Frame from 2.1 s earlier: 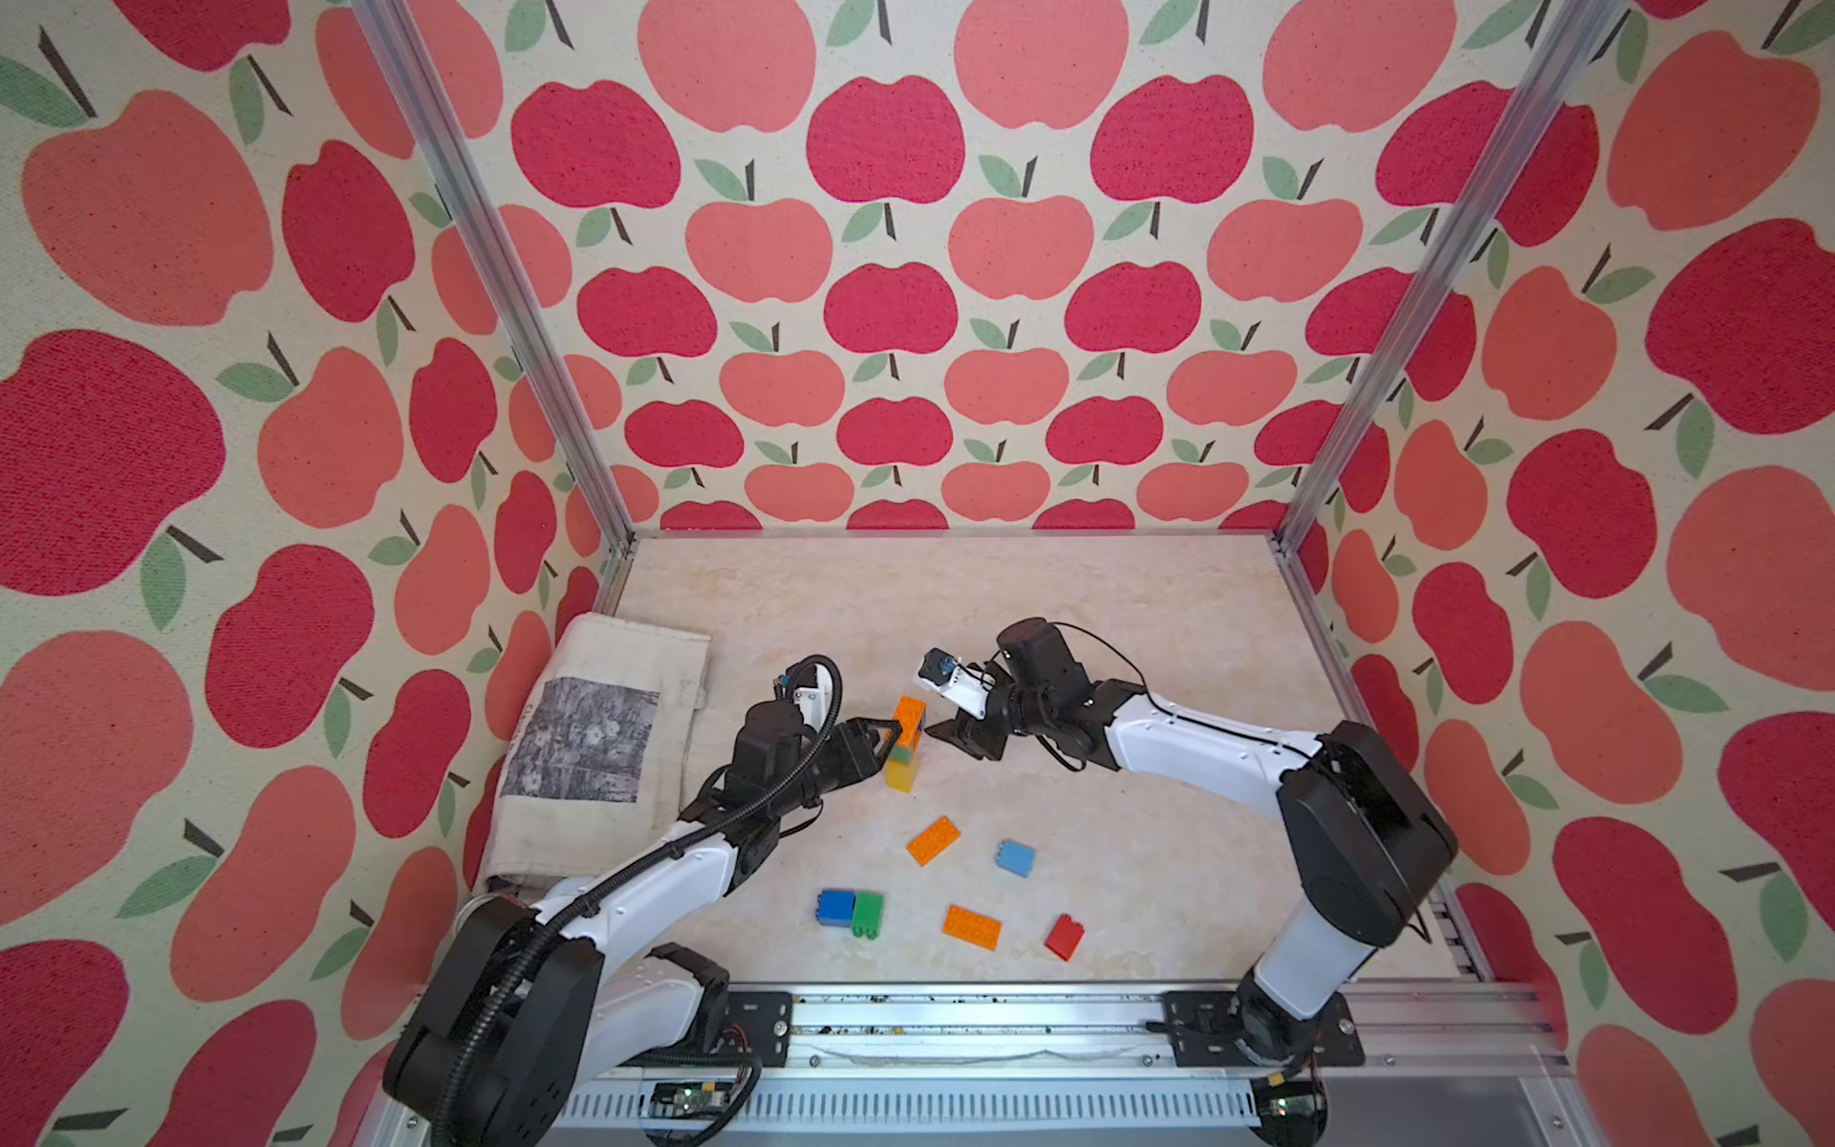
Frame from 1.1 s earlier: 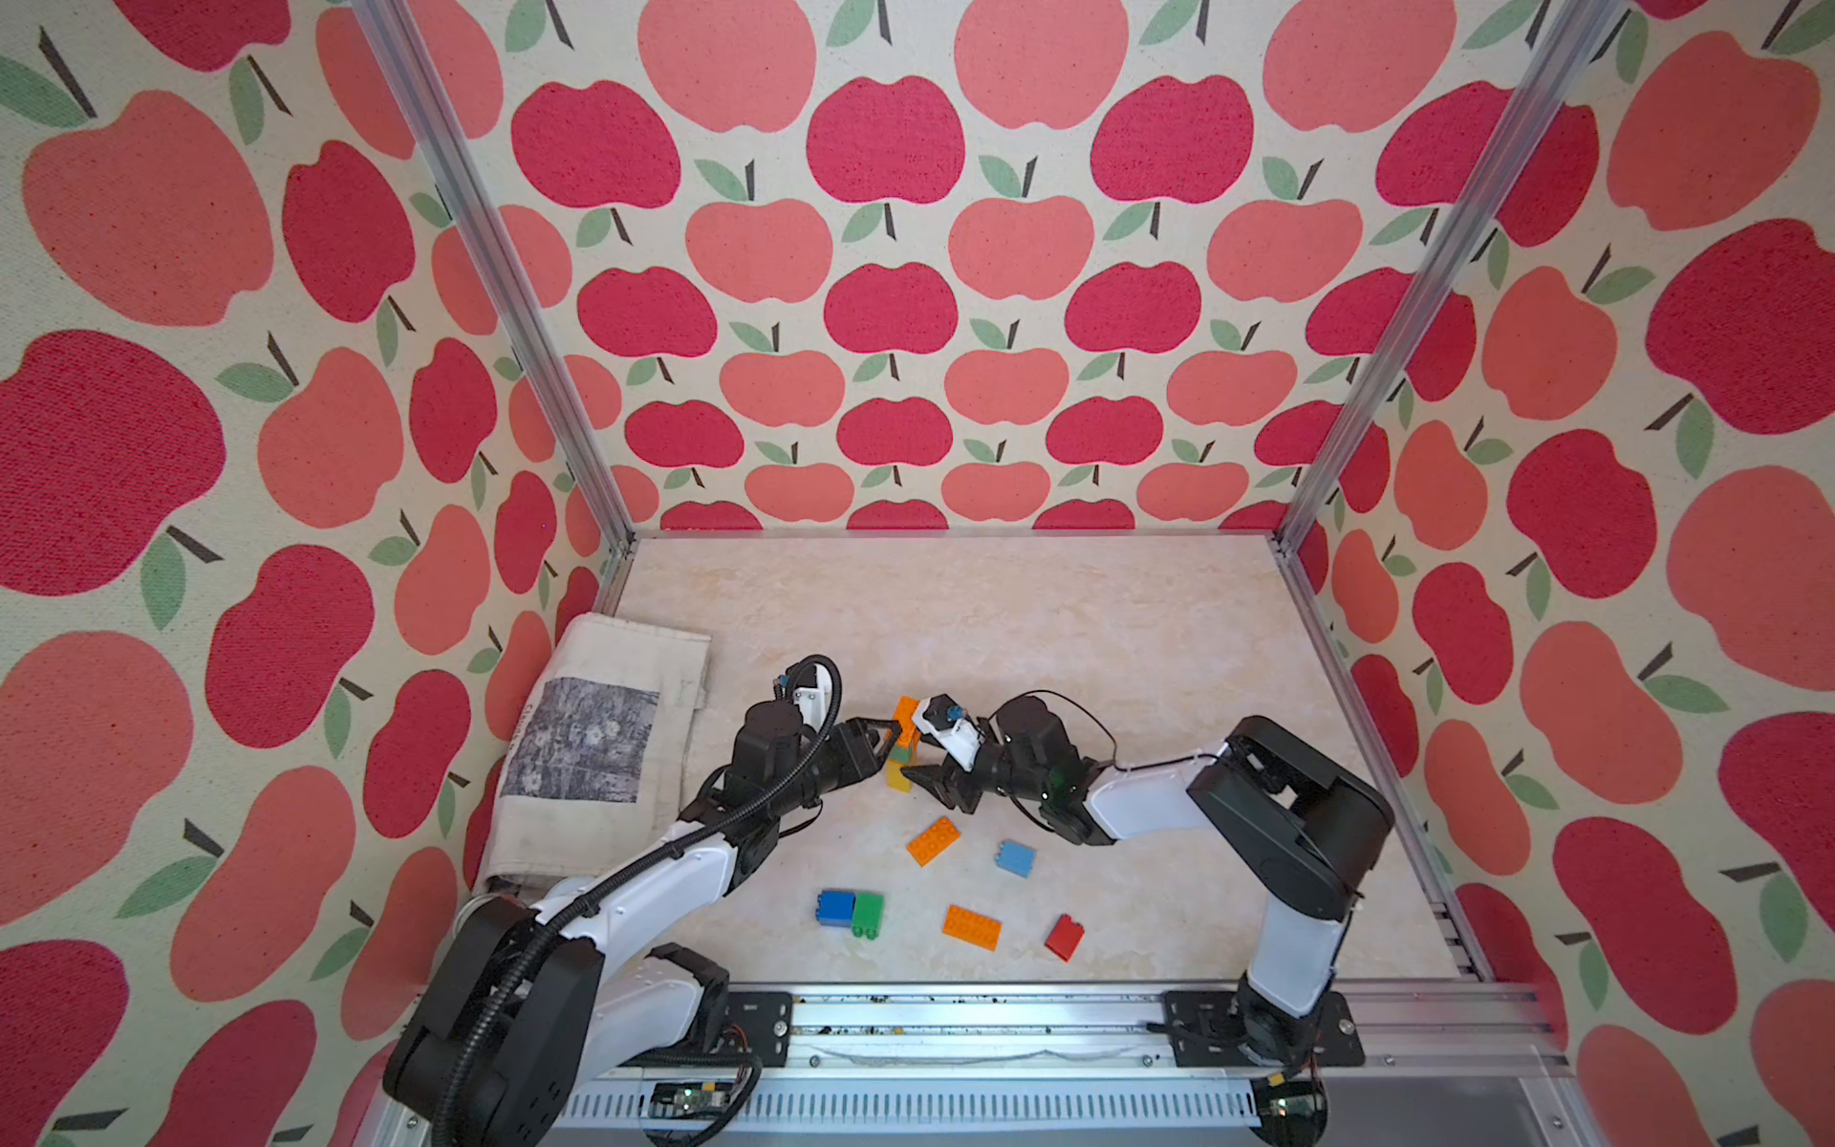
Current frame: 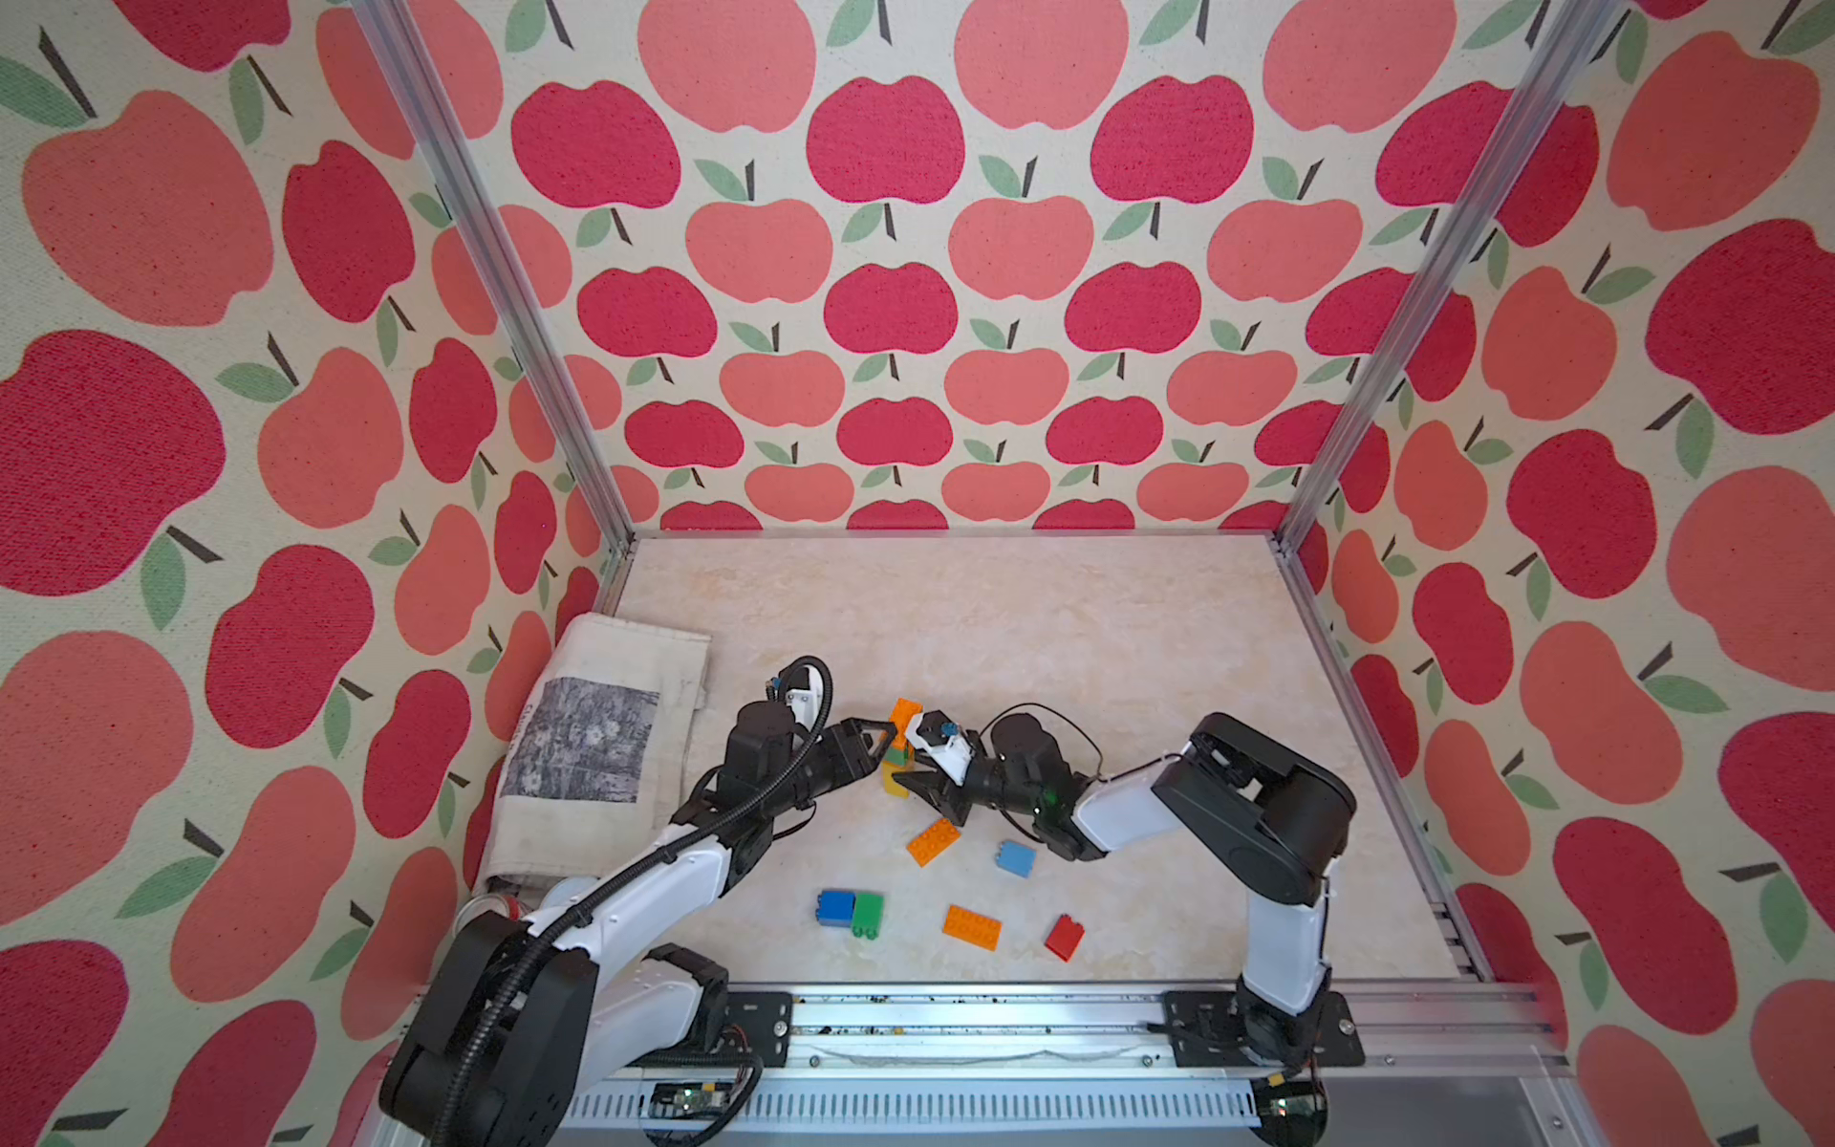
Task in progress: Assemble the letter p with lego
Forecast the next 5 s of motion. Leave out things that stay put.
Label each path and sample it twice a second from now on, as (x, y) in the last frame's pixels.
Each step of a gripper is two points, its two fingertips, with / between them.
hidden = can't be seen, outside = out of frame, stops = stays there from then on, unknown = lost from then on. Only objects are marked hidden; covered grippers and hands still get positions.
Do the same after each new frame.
multicolored lego letter P: (900, 746) (935, 728) (1039, 711) (1108, 733) stops
long orange lego brick: (932, 840) (932, 840) (932, 840) (932, 840) (932, 840) (932, 840) (932, 840) (928, 837) (937, 806) (953, 767) (954, 744)
robot's left gripper: (870, 739)/(893, 728) (819, 729)/(853, 712) (801, 743)/(834, 724) (787, 748)/(819, 728) (788, 757)/(820, 735) (816, 771)/(854, 754) (876, 819)/(923, 826) (904, 834)/(945, 855) (921, 817)/(934, 829) (948, 749)/(956, 765) (937, 726)/(947, 753)
robot's right gripper: (895, 776)/(905, 755) (937, 749)/(951, 732) (1054, 722)/(1075, 714) (1102, 744)/(1125, 742) (1102, 751)/(1125, 751) (1093, 753)/(1131, 754) (1109, 722)/(1155, 719) (1101, 717)/(1144, 711) (1111, 713)/(1155, 704) (1107, 753)/(1147, 750) (1067, 794)/(1102, 786)

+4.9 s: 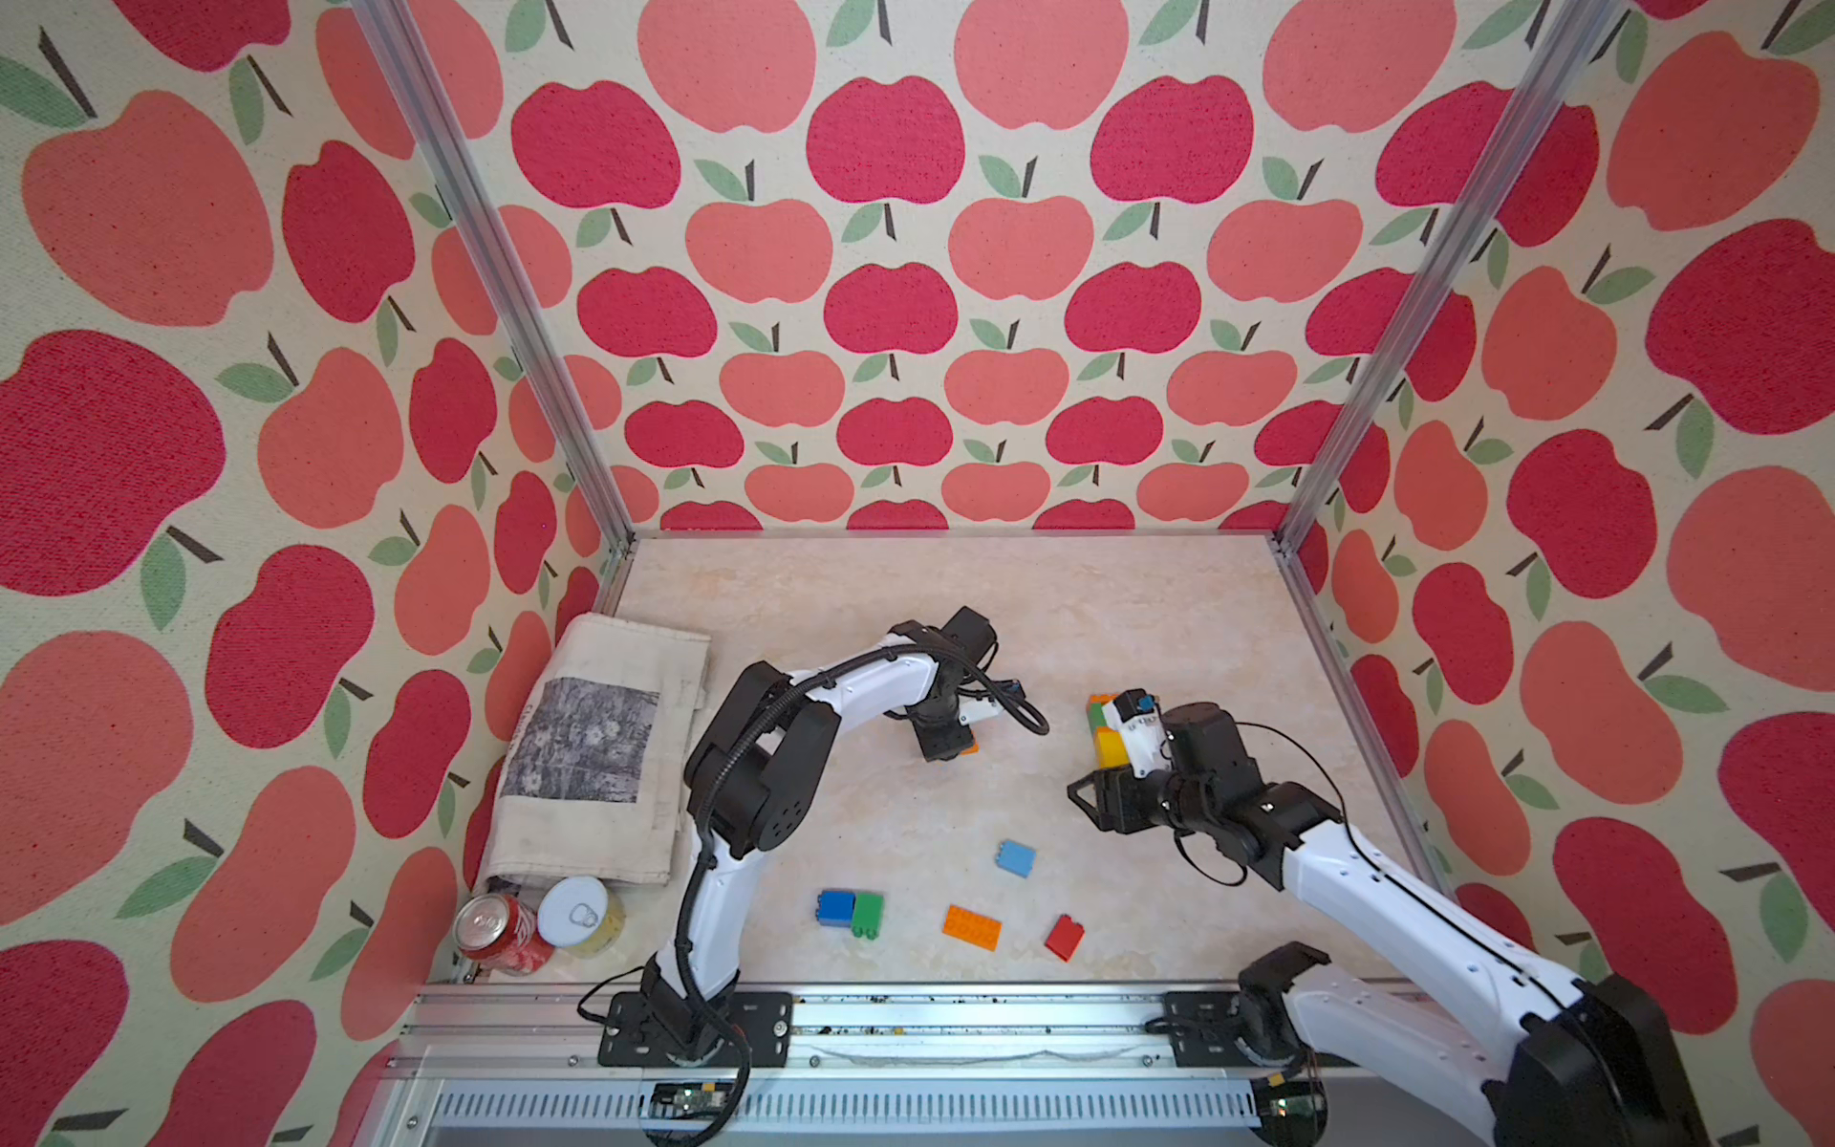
light blue lego brick: (1015, 857) (1015, 857) (1015, 857) hidden hidden hidden (940, 774) (886, 754) (855, 749) (857, 760) hidden
robot's left gripper: (941, 731)/(951, 757) (913, 708)/(941, 750) (827, 702)/(877, 708) (829, 722)/(872, 718) (871, 753)/(910, 746) (916, 776)/(944, 771) (927, 776)/(936, 774) (857, 744)/(865, 741) (843, 748)/(852, 744) (851, 756)/(859, 752) (902, 719)/(912, 717)
robot's right gripper: (1069, 791)/(1105, 784) (1032, 844)/(1064, 823) (1008, 868)/(1038, 835) (1006, 869)/(1023, 848) (986, 832)/(1001, 811) (942, 796)/(954, 773) (927, 789)/(940, 766) (938, 764)/(967, 720) (940, 755)/(978, 706) (937, 745)/(978, 699) (989, 751)/(1039, 708)

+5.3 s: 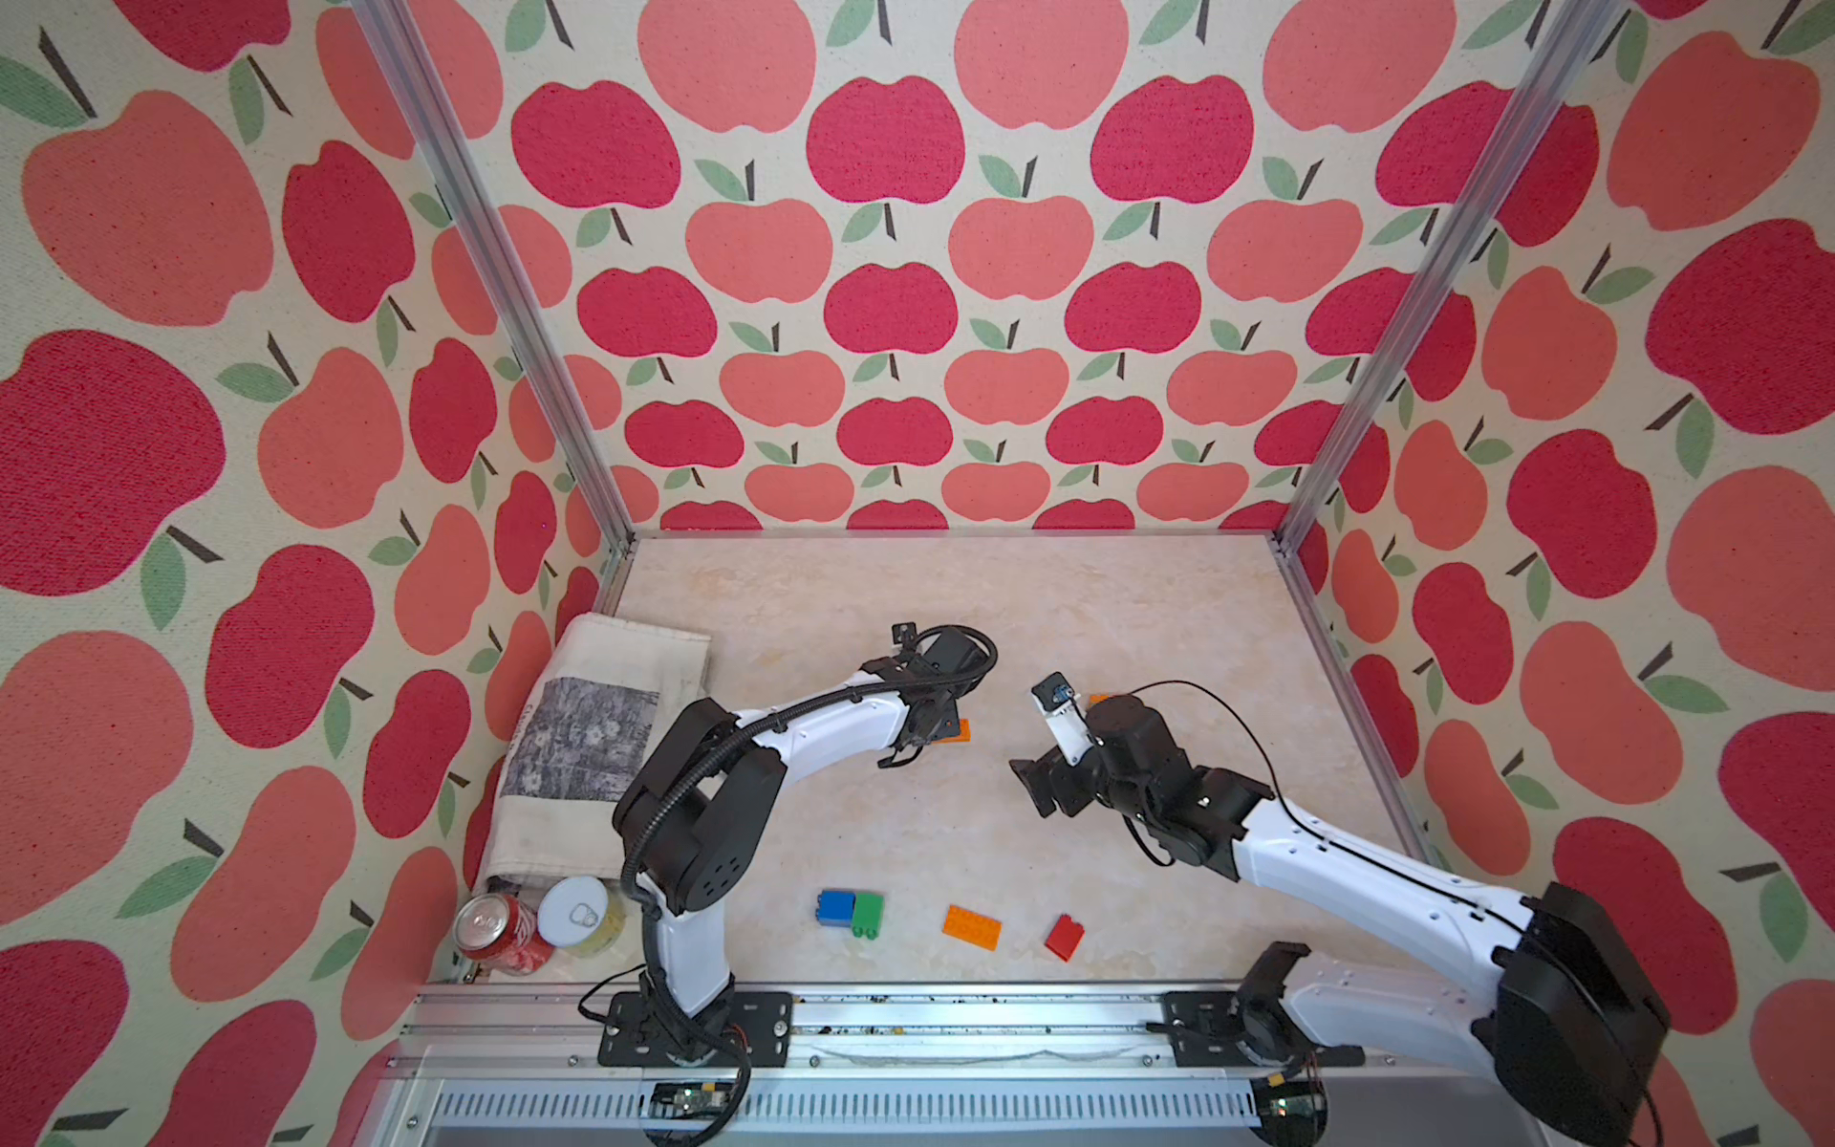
robot's left gripper: (913, 718)/(922, 717) (923, 714)/(932, 713) (934, 715)/(944, 715) (934, 718)/(943, 717) (933, 723)/(942, 722) (938, 713)/(948, 713) (939, 722)/(956, 721) (919, 724)/(961, 721) (869, 745)/(915, 740) (855, 747)/(902, 741) (851, 745)/(898, 738)
robot's right gripper: (1013, 764)/(1066, 723) (1021, 771)/(1074, 731) (1021, 774)/(1073, 734) (1027, 766)/(1081, 727) (1033, 765)/(1087, 727) (1042, 775)/(1096, 738) (1044, 818)/(1093, 792) (1047, 920)/(1098, 899) (1043, 972)/(1088, 963) (1029, 947)/(1068, 941) (1014, 916)/(1050, 907)

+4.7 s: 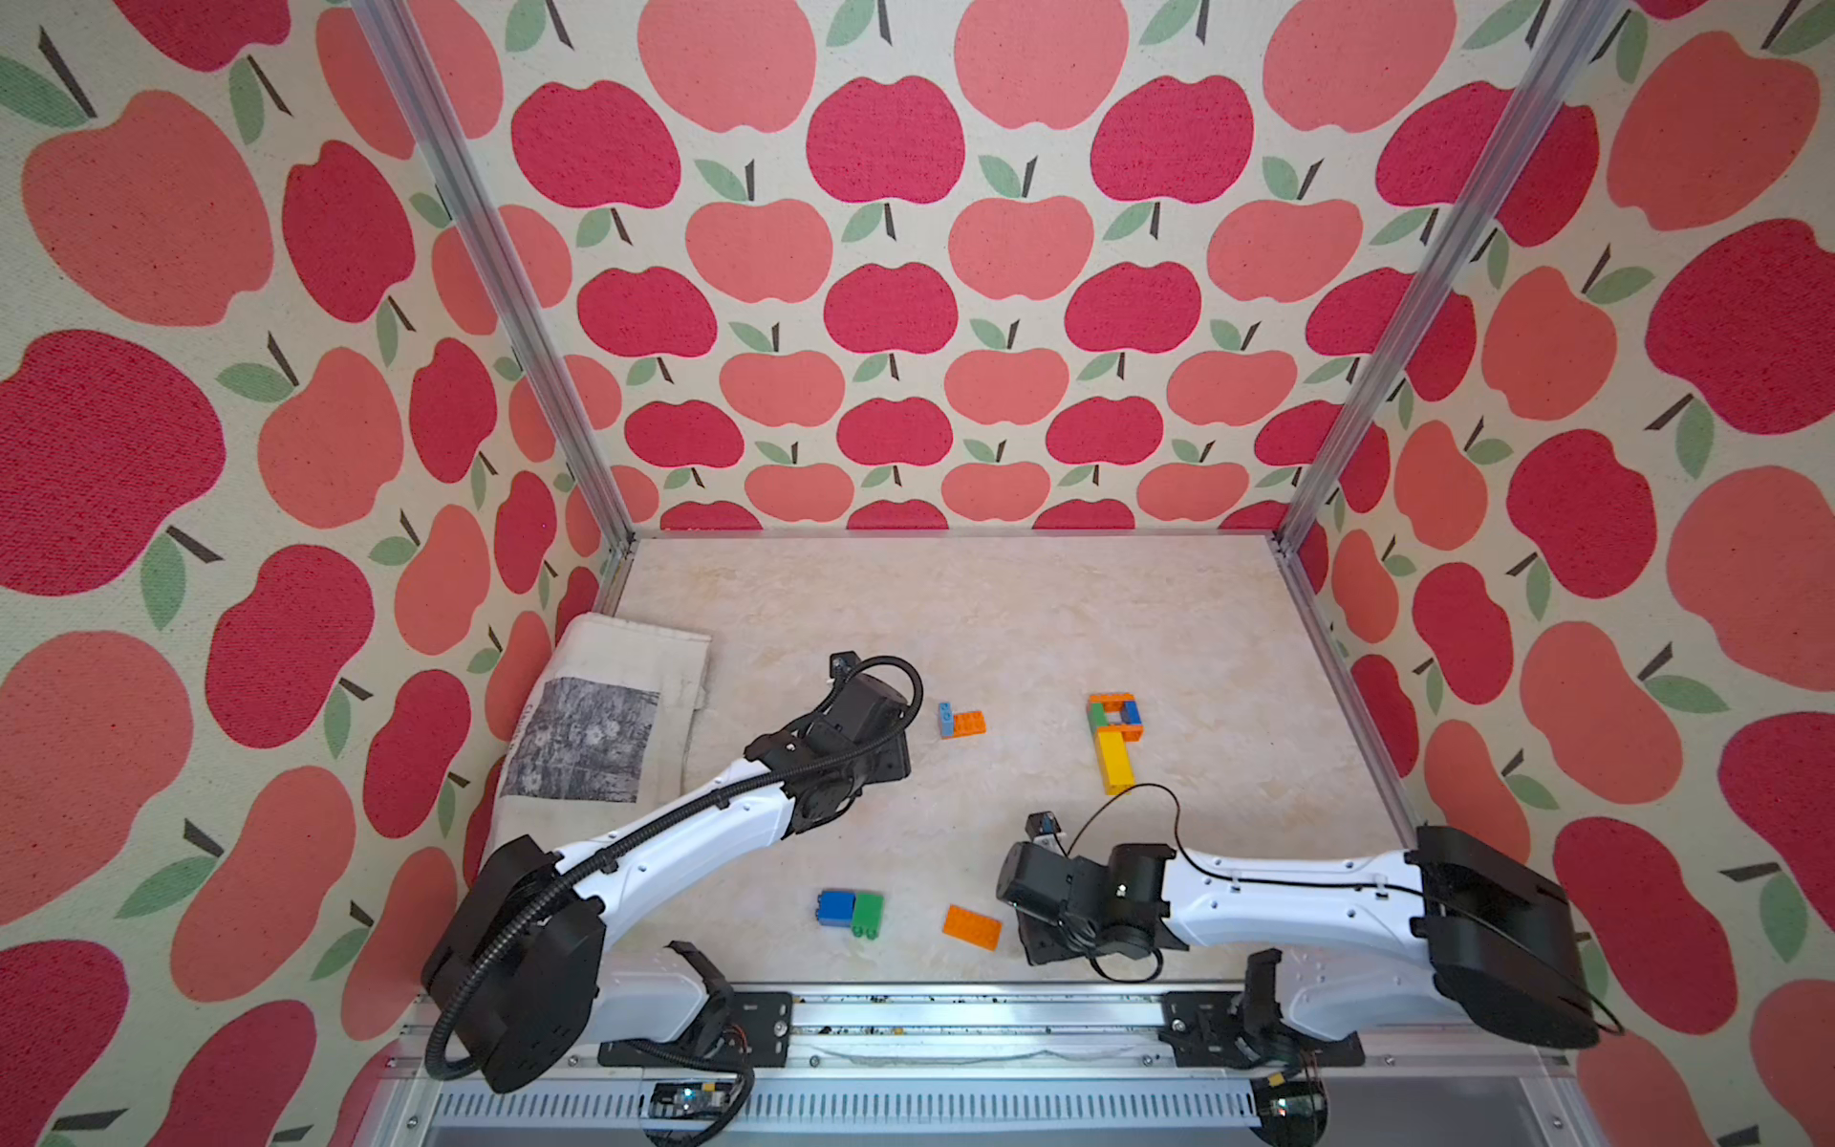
red lego brick: hidden hidden hidden (971, 788) (953, 769) (949, 763) (956, 756) (936, 744) (909, 728) hidden hidden
robot's left gripper: (854, 745)/(900, 739) (848, 741)/(896, 734) (853, 750)/(899, 742) (901, 748)/(940, 745) (935, 753)/(956, 753) (940, 753)/(953, 754) (943, 753)/(955, 754) (943, 746)/(953, 747) (878, 712)/(889, 710) stops
robot's right gripper: (1022, 934)/(1061, 927) (1009, 907)/(1046, 896) (1003, 873)/(1025, 861) (959, 790)/(975, 771) (933, 773)/(947, 751) (935, 771)/(950, 749) (942, 762)/(957, 742) (945, 761)/(977, 723) (970, 740)/(1018, 709) (957, 745)/(1006, 715) (943, 731)/(993, 702)

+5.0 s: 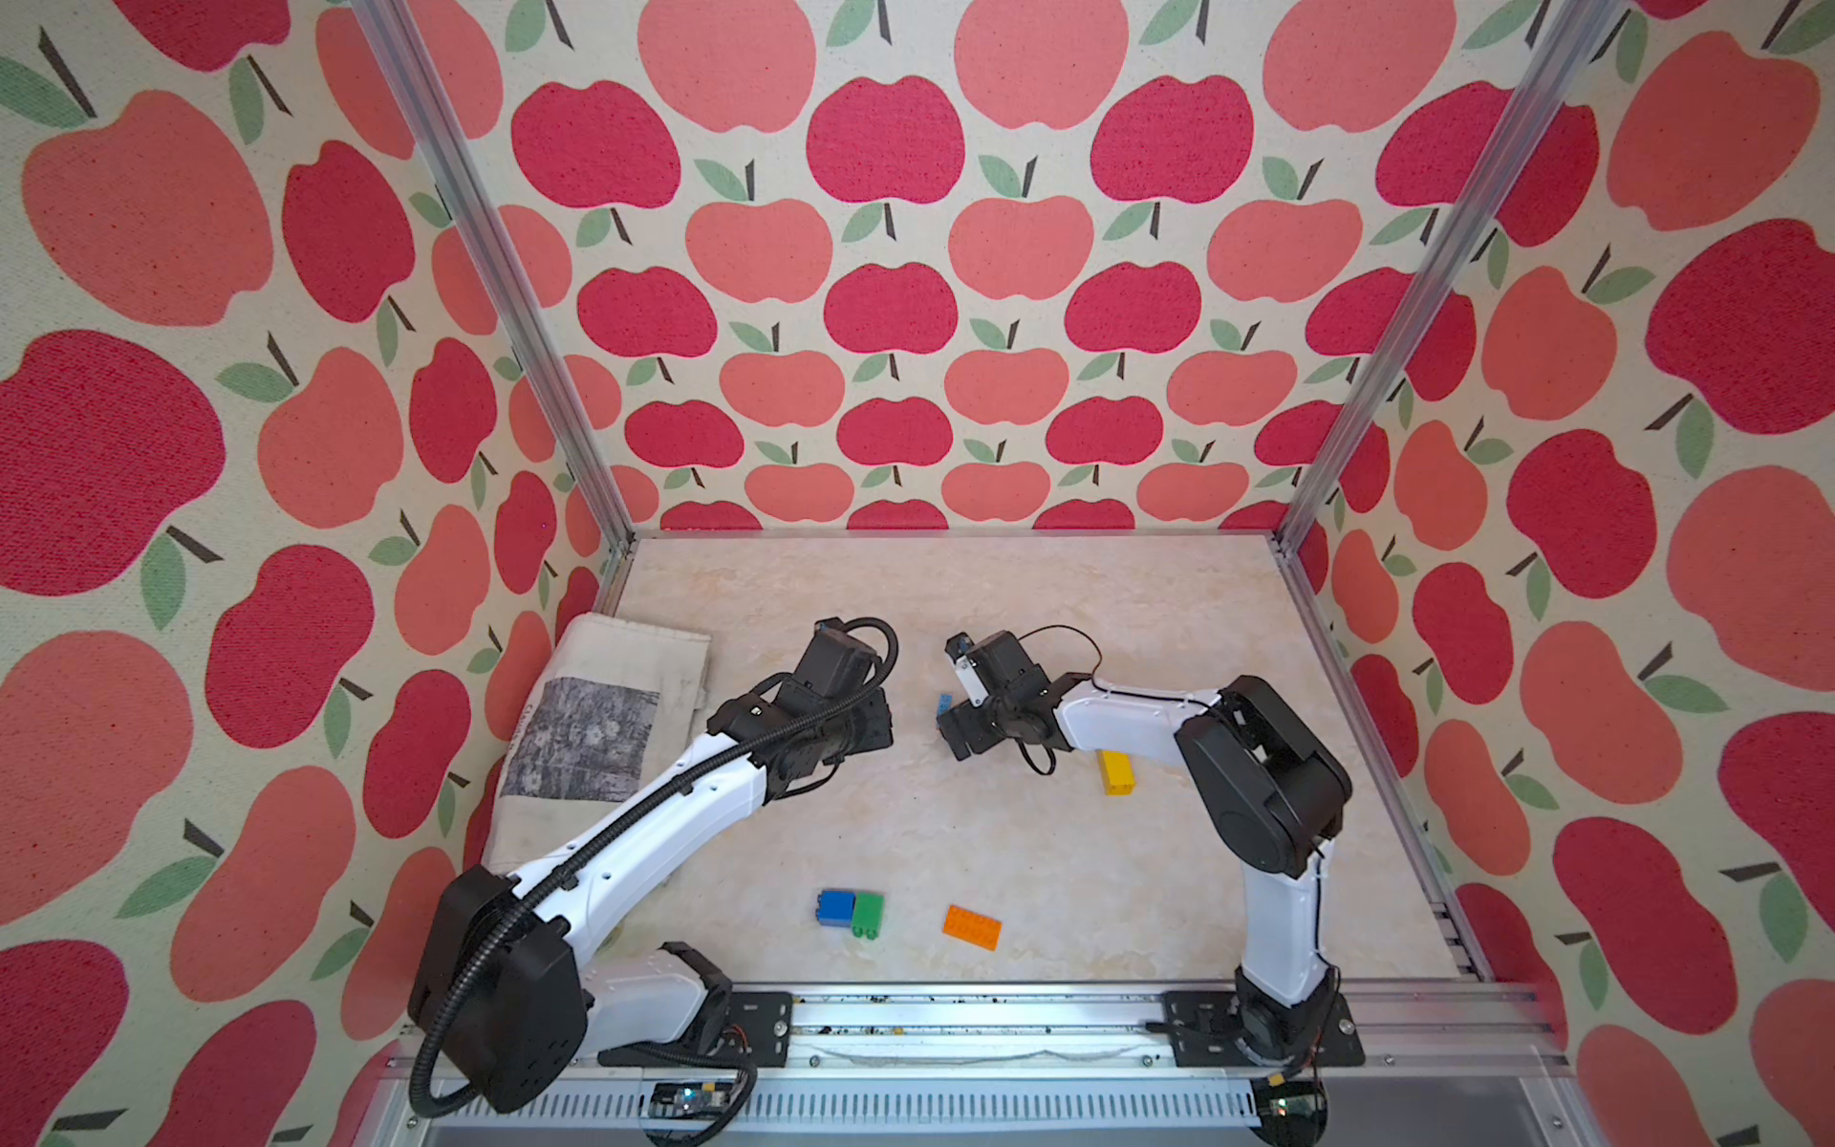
robot's left gripper: (869, 719)/(880, 717) (917, 720)/(927, 720) (967, 708)/(977, 710) (972, 705)/(982, 707) (973, 713)/(983, 715) (975, 716)/(986, 718) (973, 721)/(984, 723) (972, 722)/(982, 724) (969, 709)/(979, 710) stops
robot's right gripper: (943, 731)/(993, 702) (981, 737)/(1034, 704) (1066, 750)/(1128, 730) (1071, 765)/(1132, 745) stops

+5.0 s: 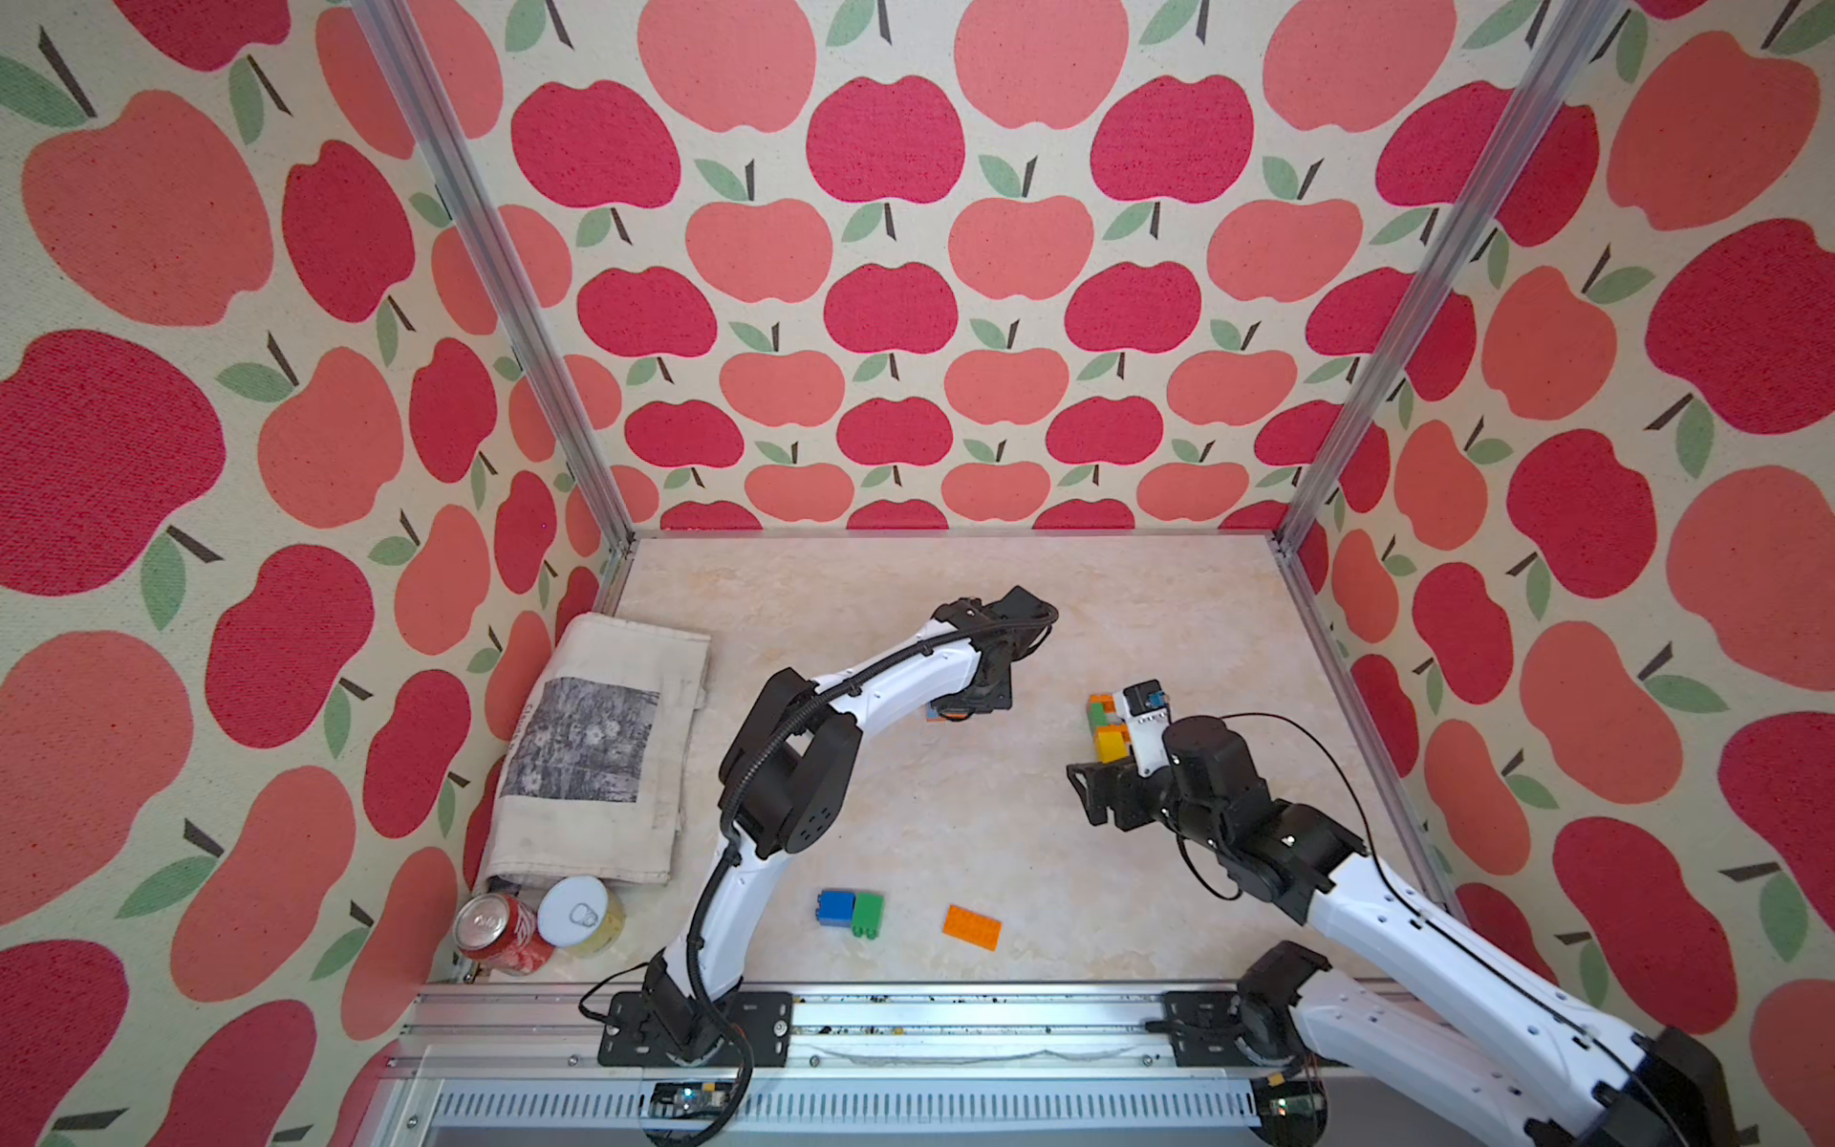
robot's left gripper: (961, 698)/(971, 698) (958, 697)/(969, 697) (961, 698)/(971, 697) (963, 698)/(974, 698) (962, 700)/(972, 700) (961, 703)/(971, 702) (961, 703)/(971, 702) (944, 709)/(980, 704) (829, 739)/(871, 728) (770, 752)/(814, 733) (764, 753)/(808, 732)
robot's right gripper: (1069, 770)/(1130, 752) (1069, 770)/(1129, 752) (1069, 770)/(1129, 752) (1069, 772)/(1129, 754) (1069, 772)/(1129, 754) (1070, 771)/(1130, 752) (1068, 775)/(1127, 755) (1038, 834)/(1081, 808) (990, 944)/(1012, 900) (967, 951)/(983, 907) (973, 923)/(979, 899)

